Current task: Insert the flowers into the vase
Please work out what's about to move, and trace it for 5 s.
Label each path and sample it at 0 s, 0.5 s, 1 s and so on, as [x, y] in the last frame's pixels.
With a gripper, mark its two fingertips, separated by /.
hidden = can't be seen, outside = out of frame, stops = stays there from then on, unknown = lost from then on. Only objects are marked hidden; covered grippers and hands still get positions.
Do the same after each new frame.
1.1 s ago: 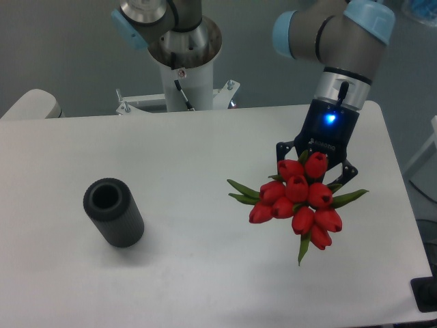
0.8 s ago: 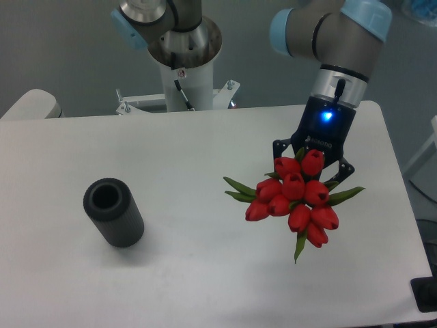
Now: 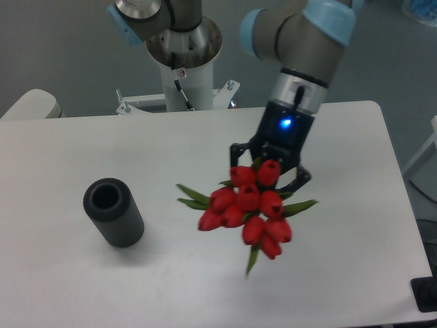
red tulip bouquet: [250, 210] [186, 215] [121, 201] [69, 175] [40, 162] [30, 162] [25, 164] [26, 176] [32, 188] [41, 195] [50, 200]
gripper: [259, 215]/[242, 209] [203, 221]/[187, 214] [139, 215]/[125, 205] [84, 196]/[72, 183] [43, 186]/[33, 172] [43, 186]/[34, 172] [33, 184]/[25, 171] [33, 193]/[25, 179] [43, 205]/[35, 192] [50, 207]/[42, 194] [61, 213]/[53, 201]

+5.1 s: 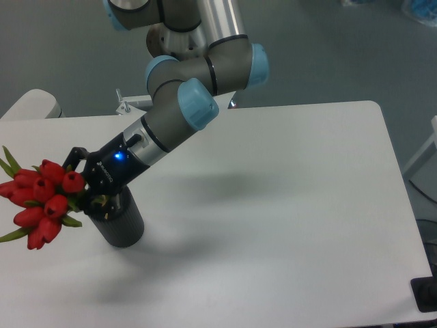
red tulip bouquet: [52, 201] [59, 200] [63, 200] [78, 200] [84, 201] stops
gripper: [64, 214]/[56, 202] [72, 213]/[64, 201] [73, 212]/[65, 199] [86, 216]/[73, 196] [107, 220]/[84, 187] [123, 213]/[97, 177] [165, 208]/[134, 176] [251, 200]/[212, 177] [375, 171]/[327, 161] [422, 166]/[379, 154] [428, 167]/[389, 142]

